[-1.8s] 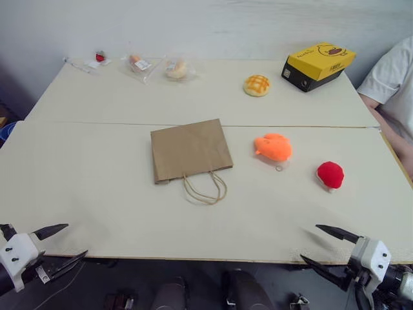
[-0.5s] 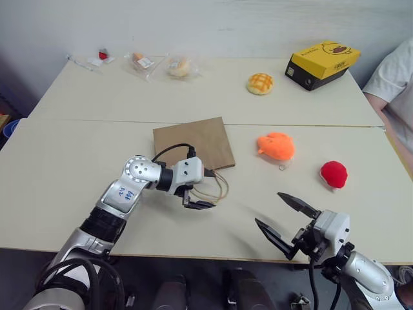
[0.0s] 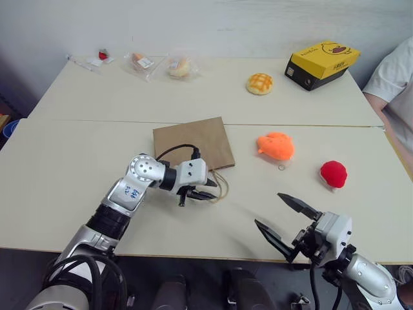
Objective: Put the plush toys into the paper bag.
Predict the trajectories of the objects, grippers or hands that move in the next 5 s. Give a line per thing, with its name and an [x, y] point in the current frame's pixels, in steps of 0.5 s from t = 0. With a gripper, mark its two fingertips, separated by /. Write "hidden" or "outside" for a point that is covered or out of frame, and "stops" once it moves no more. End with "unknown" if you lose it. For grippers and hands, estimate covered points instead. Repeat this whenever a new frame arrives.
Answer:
brown paper bag: [194, 150] [194, 150] [194, 150] [199, 156] [196, 159] [204, 159] [211, 159] [214, 159] [214, 157] [210, 150] [212, 146]
left gripper: [217, 186]/[217, 197] [216, 189]/[216, 199] [216, 192]/[216, 200] [221, 164]/[221, 168] [227, 147]/[227, 150] [232, 148]/[232, 150] [233, 151]/[233, 153] [239, 149]/[239, 151] [245, 132]/[245, 135] [239, 93]/[240, 95] [223, 56]/[224, 58]
right gripper: [277, 193]/[254, 220] [277, 192]/[254, 219] [277, 194]/[255, 220] [263, 175]/[243, 198] [230, 167]/[221, 177] [223, 166]/[221, 170] [249, 163]/[239, 175] [239, 165]/[231, 175] [214, 166]/[212, 169] [210, 162]/[208, 165] [217, 165]/[213, 169]

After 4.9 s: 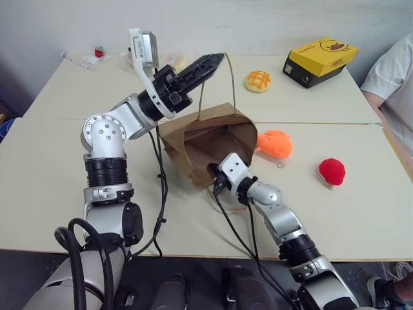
brown paper bag: [209, 144] [223, 154] [237, 165] [242, 168] [226, 158] [191, 127] [176, 118] [188, 140] [193, 149] stops
orange plush toy: [276, 146] [276, 146] [276, 146] [276, 146] [276, 146] [276, 146] [276, 146] [276, 146] [276, 145] [273, 146] [248, 154]
left gripper: [223, 54]/[225, 56] [222, 64]/[223, 65] [221, 73]/[222, 75] [222, 81]/[223, 83] [227, 83]/[228, 85] [209, 61]/[210, 64] [205, 67]/[206, 69] [220, 102]/[220, 104] [224, 114]/[224, 116] [224, 112]/[225, 114] [226, 112]/[227, 114]
right gripper: [210, 163]/[208, 166] [244, 172]/[233, 180] [279, 180]/[258, 195] [294, 176]/[267, 197] [262, 144]/[236, 169] [249, 123]/[221, 151] [263, 131]/[236, 158] [298, 158]/[269, 182] [290, 149]/[272, 166] [269, 146]/[265, 153] [247, 153]/[245, 156]

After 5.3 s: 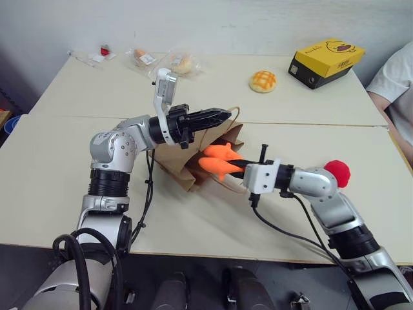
brown paper bag: [196, 150] [197, 153] [197, 155] [199, 154] [203, 157] [206, 160] [206, 160] [206, 160] [206, 160] [206, 160] [202, 159]
orange plush toy: [221, 161] [214, 163] [209, 165] [208, 165] [209, 169] [210, 171] stops
red plush toy: [334, 174] [334, 174] [334, 174] [335, 175] [337, 175] [339, 176] [339, 176] [330, 174] [284, 168] [242, 165] [229, 159]
left gripper: [231, 112]/[232, 114] [241, 116]/[242, 118] [251, 118]/[252, 120] [250, 116]/[251, 118] [244, 117]/[245, 120] [238, 119]/[239, 121] [241, 122]/[241, 124] [243, 125]/[244, 127] [246, 118]/[247, 120] [244, 116]/[244, 118] [243, 115]/[244, 117]
right gripper: [222, 160]/[221, 163] [211, 161]/[210, 165] [201, 161]/[201, 165] [231, 164]/[224, 171] [312, 176]/[289, 188] [387, 210]/[349, 222] [366, 182]/[335, 194] [337, 166]/[316, 176] [284, 160]/[274, 168] [239, 157]/[233, 164] [223, 152]/[217, 161]

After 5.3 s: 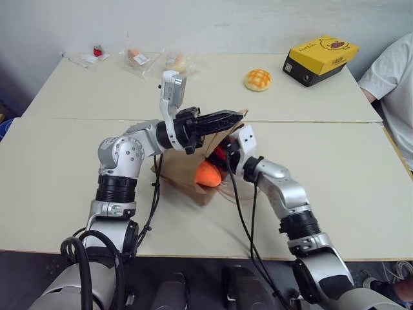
brown paper bag: [199, 159] [204, 160] [205, 160] [205, 160] [207, 155] [223, 135] [222, 131] [214, 135] stops
orange plush toy: [207, 172] [212, 171] [211, 170] [211, 170] [215, 164] [229, 143] [222, 137] [209, 141] [207, 140] stops
red plush toy: [221, 156] [221, 155] [221, 155] [221, 155] [225, 148] hidden [226, 131] hidden [219, 132] [217, 132] hidden
left gripper: [243, 114]/[243, 116] [240, 112]/[240, 114] [240, 110]/[241, 112] [240, 111]/[240, 113] [237, 108]/[238, 110] [211, 68]/[212, 70] [200, 70]/[202, 72] [195, 90]/[196, 92] [183, 93]/[187, 97] [163, 126]/[174, 140] [170, 136]/[183, 151]
right gripper: [214, 150]/[207, 158] [239, 154]/[225, 172] [265, 203]/[261, 208] [249, 185]/[256, 200] [254, 163]/[256, 170] [281, 104]/[279, 107] [275, 108]/[273, 111] [253, 123]/[252, 125] [246, 116]/[237, 122] [251, 145]/[238, 161] [234, 158]/[224, 171]

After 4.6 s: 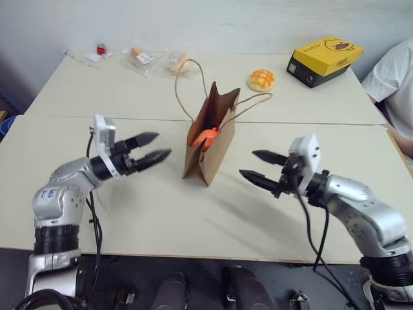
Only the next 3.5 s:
brown paper bag: [210, 135] [211, 134] [212, 134] [215, 138] [236, 173] [243, 191] [237, 192] [234, 191]
orange plush toy: [206, 140] [205, 139] [205, 137] hidden hidden hidden [228, 187] [228, 187]
left gripper: [159, 134]/[172, 150] [172, 137]/[186, 151] [186, 140]/[200, 152] [190, 138]/[195, 142] [204, 156]/[206, 158] [203, 173]/[205, 176] [182, 172]/[183, 191] [157, 167]/[160, 196]
right gripper: [252, 152]/[239, 170] [229, 159]/[221, 171] [205, 167]/[203, 171] [238, 180]/[237, 183] [299, 204]/[298, 206] [329, 215]/[328, 218] [334, 206]/[333, 208] [339, 192]/[334, 198]

